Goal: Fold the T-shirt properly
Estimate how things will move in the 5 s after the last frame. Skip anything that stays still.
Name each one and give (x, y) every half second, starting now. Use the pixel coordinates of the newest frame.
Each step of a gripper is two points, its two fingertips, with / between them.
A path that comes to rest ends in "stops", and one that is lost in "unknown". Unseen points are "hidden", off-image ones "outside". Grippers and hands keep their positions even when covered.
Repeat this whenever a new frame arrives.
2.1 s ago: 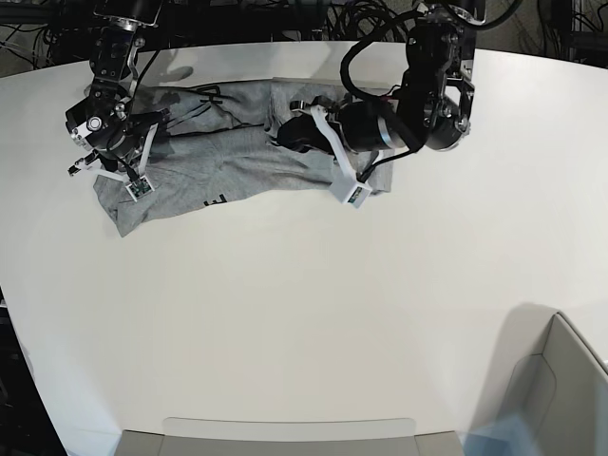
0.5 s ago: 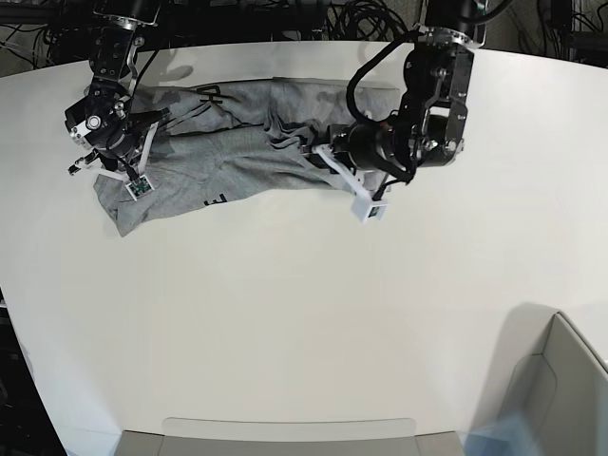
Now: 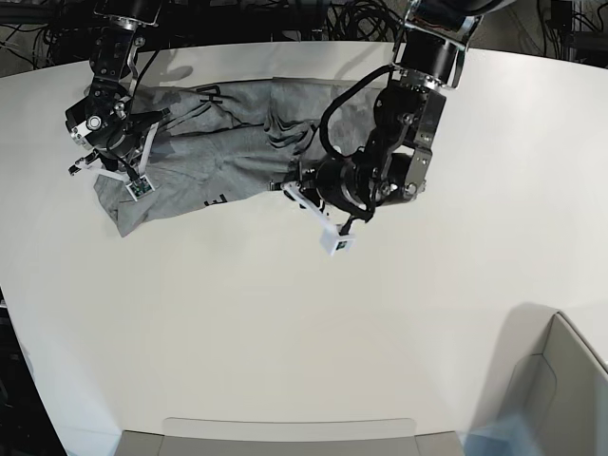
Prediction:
robot's left gripper: (281, 184)/(281, 184) (315, 123)/(315, 123) (328, 118)/(327, 118) (293, 139)/(292, 139) (275, 170)/(275, 170) (276, 162)/(275, 162) (284, 147)/(283, 147) (284, 142)/(284, 142) (287, 142)/(287, 142) (287, 141)/(287, 141) (285, 137)/(285, 137)
robot's right gripper: (132, 156)/(130, 157) (132, 156)/(130, 157) (132, 157)/(131, 157) (132, 156)/(131, 157) (132, 158)/(130, 158) (122, 201)/(111, 205) (58, 181)/(36, 180) (100, 159)/(80, 159) (114, 154)/(98, 152) (159, 165)/(145, 163) (165, 168)/(162, 168)

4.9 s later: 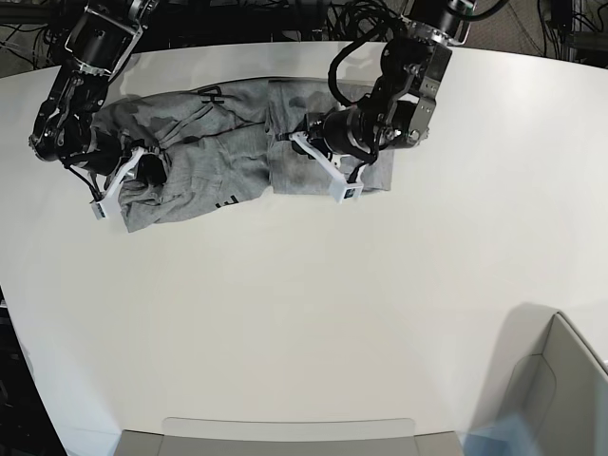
grey T-shirt with black lettering: (244, 145) (219, 162) (241, 166) (266, 164) (281, 163) (286, 159) (287, 158) (288, 158) (293, 152) (294, 152) (301, 163)
robot's left gripper: (286, 138)/(286, 138) (299, 145)/(299, 145) (368, 141)/(368, 141) (410, 144)/(410, 144) (411, 143)/(411, 143) (411, 133)/(411, 133) (411, 133)/(411, 133) (411, 133)/(410, 133) (411, 136)/(411, 136) (314, 147)/(313, 147) (305, 93)/(305, 92)
robot's right gripper: (166, 166)/(163, 166) (119, 192)/(116, 192) (146, 224)/(142, 225) (231, 209)/(227, 211) (297, 185)/(292, 187) (346, 157)/(328, 171) (286, 220)/(272, 227) (265, 173)/(265, 173) (321, 137)/(321, 138) (185, 206)/(185, 206) (209, 152)/(209, 152)

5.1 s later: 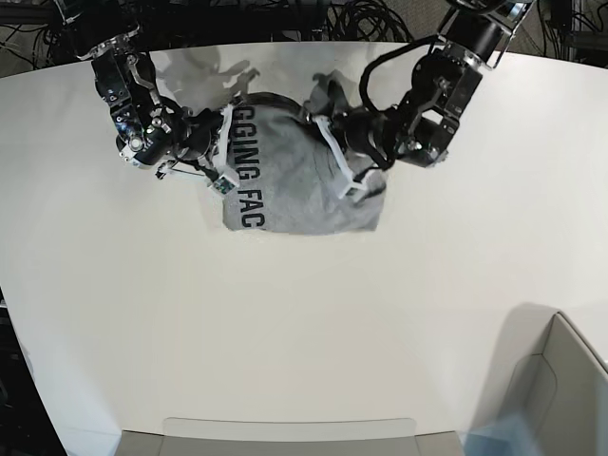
grey T-shirt with black lettering: (303, 166) (313, 200) (318, 204) (336, 226) (352, 253) (352, 253) (408, 262) (462, 258) (462, 243) stops
robot's left gripper: (315, 115)/(315, 115) (347, 230)/(346, 230) (282, 130)/(281, 130) (370, 178)/(369, 178) (347, 236)/(347, 236) (336, 239)/(335, 239) (404, 235)/(403, 235) (450, 226)/(449, 226) (473, 256)/(472, 256) (477, 159)/(477, 159) (460, 63)/(459, 63)
robot's right gripper: (223, 145)/(222, 145) (263, 137)/(262, 137) (182, 209)/(182, 210) (267, 157)/(267, 158) (169, 169)/(169, 169) (145, 154)/(145, 154) (146, 154)/(146, 154) (146, 155)/(145, 155) (145, 179)/(145, 179) (128, 146)/(127, 146) (154, 75)/(154, 76)

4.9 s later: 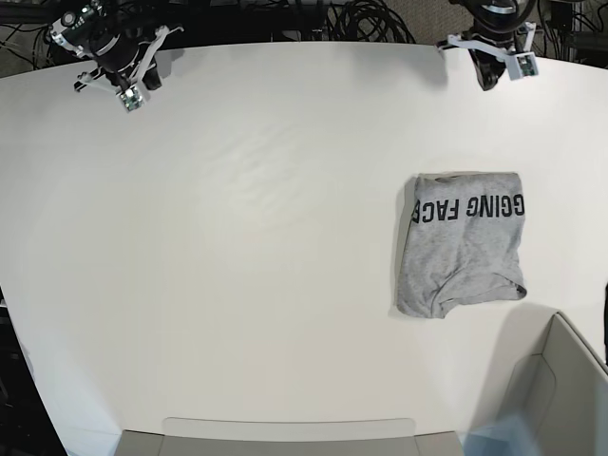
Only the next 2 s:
robot's left gripper: (468, 80)/(467, 80) (450, 5)/(450, 4) outside outside outside
robot's right gripper: (147, 90)/(146, 90) (171, 47)/(170, 47) outside outside outside

